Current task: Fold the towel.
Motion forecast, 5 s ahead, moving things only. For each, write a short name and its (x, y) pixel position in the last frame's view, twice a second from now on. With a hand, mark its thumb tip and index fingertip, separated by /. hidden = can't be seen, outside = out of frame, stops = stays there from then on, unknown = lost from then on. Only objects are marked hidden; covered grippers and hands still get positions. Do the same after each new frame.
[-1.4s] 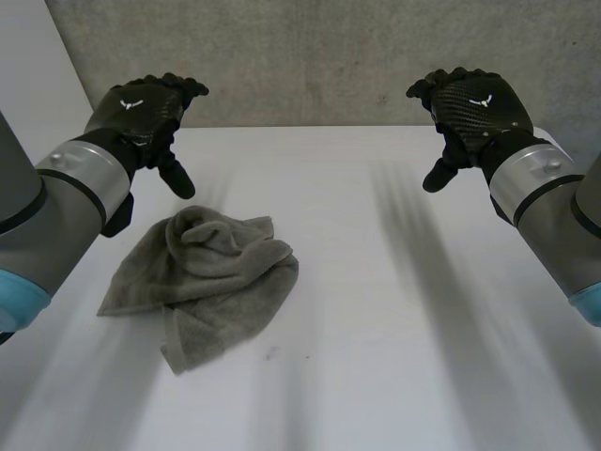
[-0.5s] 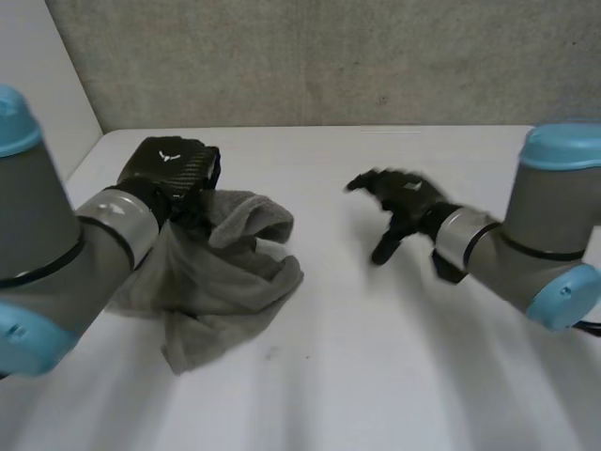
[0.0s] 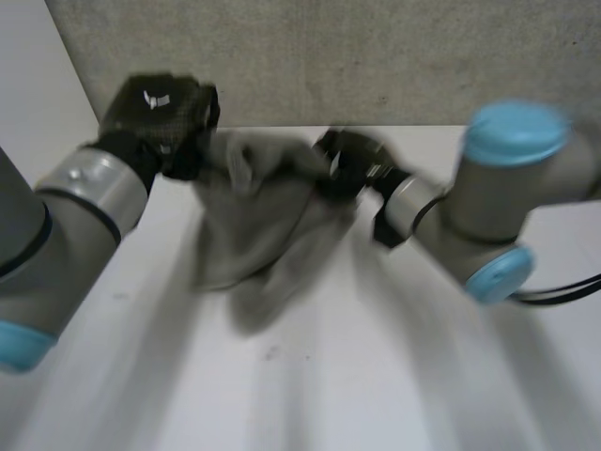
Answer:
gray towel: (267, 222) (283, 246) (299, 270) (305, 280) (305, 280) (304, 280) (303, 280) (303, 280) (303, 280) (300, 272) (285, 245)
left black robot hand: (198, 171)/(212, 141) (218, 233)/(239, 174) (238, 295)/(265, 207) (280, 326)/(316, 245) (336, 336)/(383, 286) (344, 330)/(387, 293) (270, 275)/(299, 239) (248, 272)/(283, 219) (333, 318)/(379, 281) (333, 298)/(366, 268) (211, 202)/(224, 179)
right black robot hand: (328, 191)/(317, 160) (362, 232)/(344, 186) (396, 274)/(370, 212) (418, 285)/(390, 218) (432, 276)/(406, 209) (433, 278)/(408, 212) (433, 279)/(408, 213) (428, 283)/(403, 218) (441, 273)/(419, 209) (441, 273)/(419, 209) (432, 285)/(408, 214)

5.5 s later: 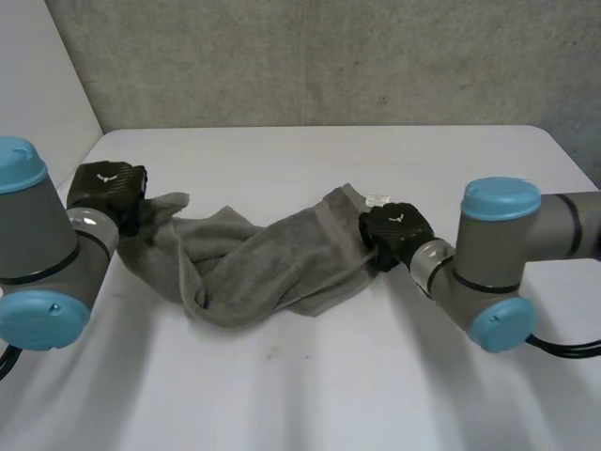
gray towel: (264, 257) (297, 264) (330, 271) (339, 45) (316, 188) (312, 217) (314, 219) (322, 227) (345, 257) (342, 249) (334, 238)
left black robot hand: (134, 228)/(142, 205) (146, 233)/(154, 209) (159, 237)/(166, 212) outside (168, 258)/(171, 217) (180, 273)/(201, 197) (195, 255)/(215, 201) (162, 251)/(180, 200) (160, 252)/(175, 215) (171, 221)/(182, 191) (183, 225)/(194, 176)
right black robot hand: (374, 266)/(364, 243) (428, 242)/(413, 219) (482, 219)/(461, 195) outside (460, 266)/(434, 225) (463, 273)/(437, 231) (465, 282)/(437, 240) (502, 263)/(478, 226) (532, 257)/(505, 224) (503, 220)/(482, 188) (492, 222)/(478, 191)

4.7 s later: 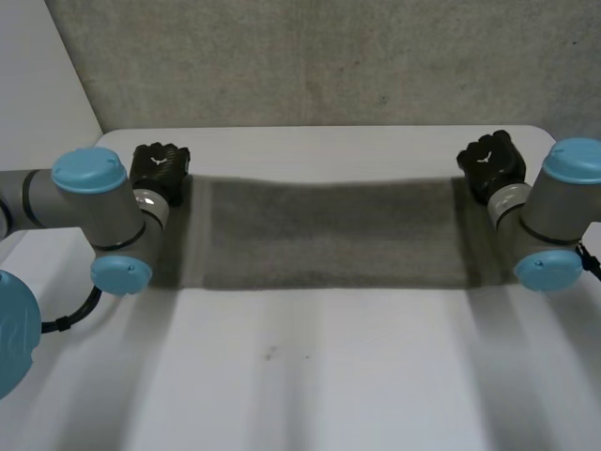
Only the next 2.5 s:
gray towel: (333, 234) (334, 241) (350, 249) (405, 254) (374, 254) (349, 262)
left black robot hand: (177, 200)/(186, 170) (187, 242)/(199, 181) (195, 277)/(210, 190) (194, 280)/(210, 192) (196, 280)/(212, 192) (205, 282)/(223, 194)
right black robot hand: (476, 196)/(462, 164) (503, 239)/(489, 209) (525, 273)/(511, 245) outside (344, 239)/(314, 192) (380, 276)/(347, 200)

